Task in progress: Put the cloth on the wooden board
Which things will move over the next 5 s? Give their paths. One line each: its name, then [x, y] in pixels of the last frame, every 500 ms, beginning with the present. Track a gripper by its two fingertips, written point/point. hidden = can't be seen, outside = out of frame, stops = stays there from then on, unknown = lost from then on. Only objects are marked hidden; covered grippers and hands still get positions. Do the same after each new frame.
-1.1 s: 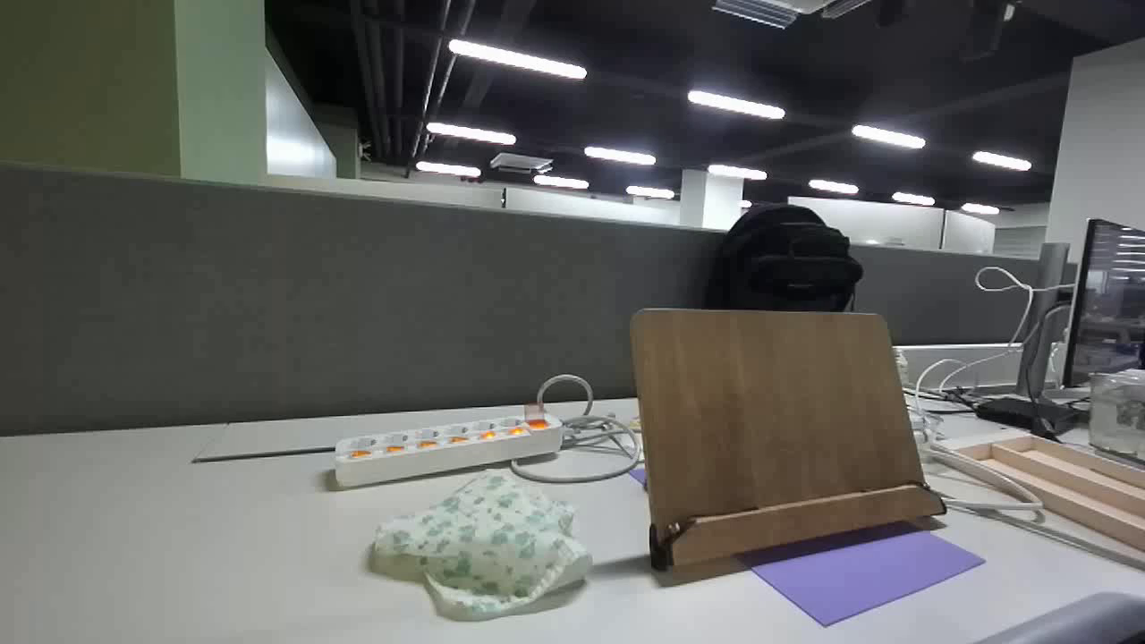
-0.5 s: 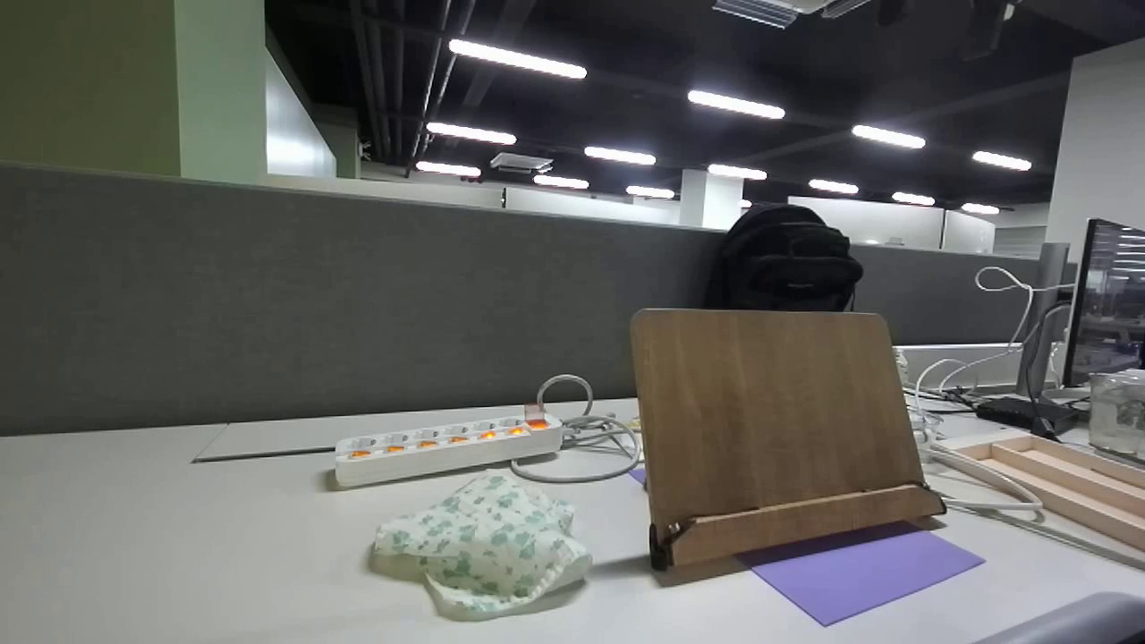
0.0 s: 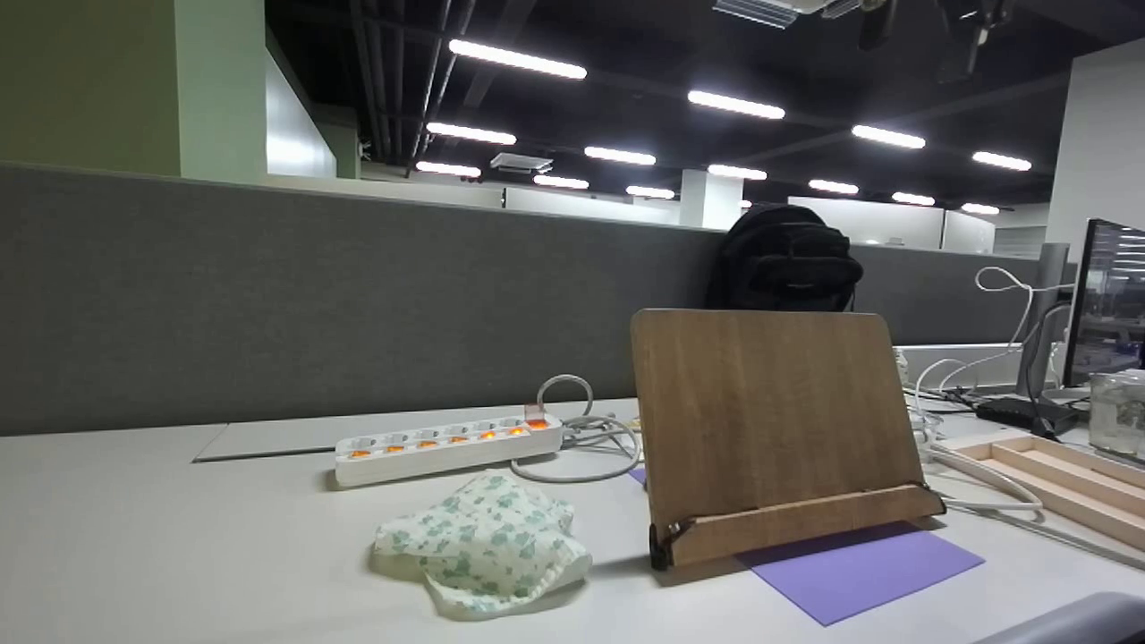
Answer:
white cloth with green pattern: [485, 544] [485, 544] [485, 544] [485, 544] [485, 544] [485, 544] [485, 544] [484, 546] [485, 549] [484, 538] [484, 480]
black two-finger gripper: [870, 48]/[952, 80] [737, 181]/[813, 191] [673, 254]/[752, 253] [617, 323]/[699, 312] [580, 394]/[663, 373] [544, 465]/[626, 434] [518, 524]/[596, 482] [506, 560]/[568, 522] [518, 573]/[549, 552] [529, 537]/[536, 530] [511, 424]/[518, 419]

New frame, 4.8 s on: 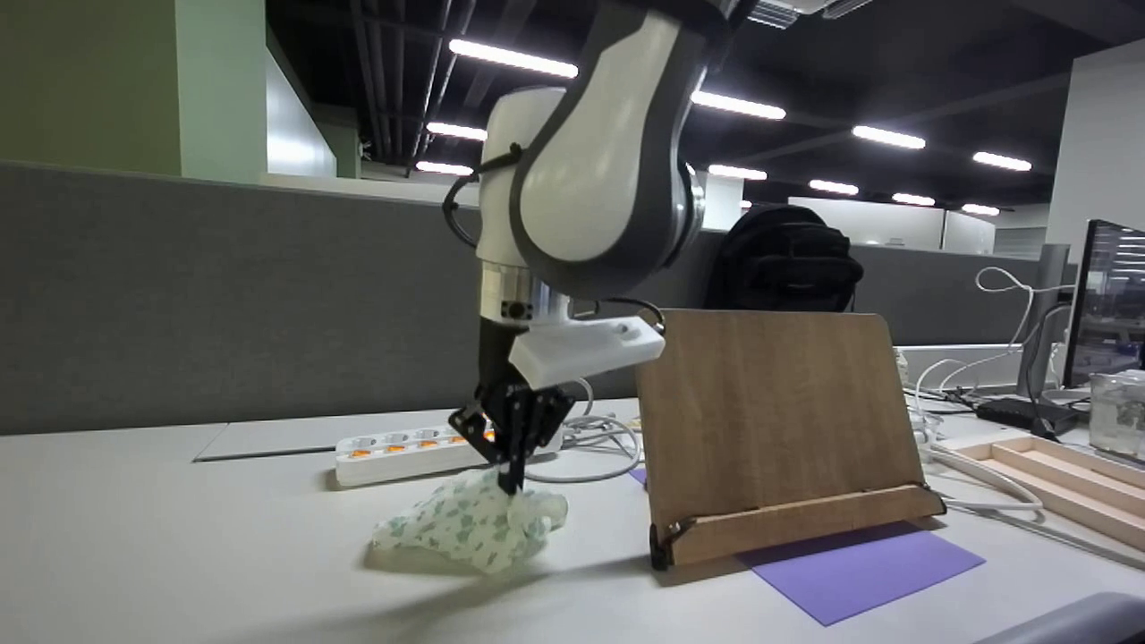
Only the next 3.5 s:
white cloth with green pattern: [476, 521] [496, 420] [564, 306] [618, 271] [656, 246] [739, 237] [761, 250] [789, 249]
black two-finger gripper: [508, 494]/[515, 488] [515, 319]/[522, 316] [585, 207]/[591, 205] [622, 176]/[627, 174] [672, 151]/[677, 149] [740, 140]/[745, 138] [779, 175]/[785, 173] [810, 197]/[818, 195]

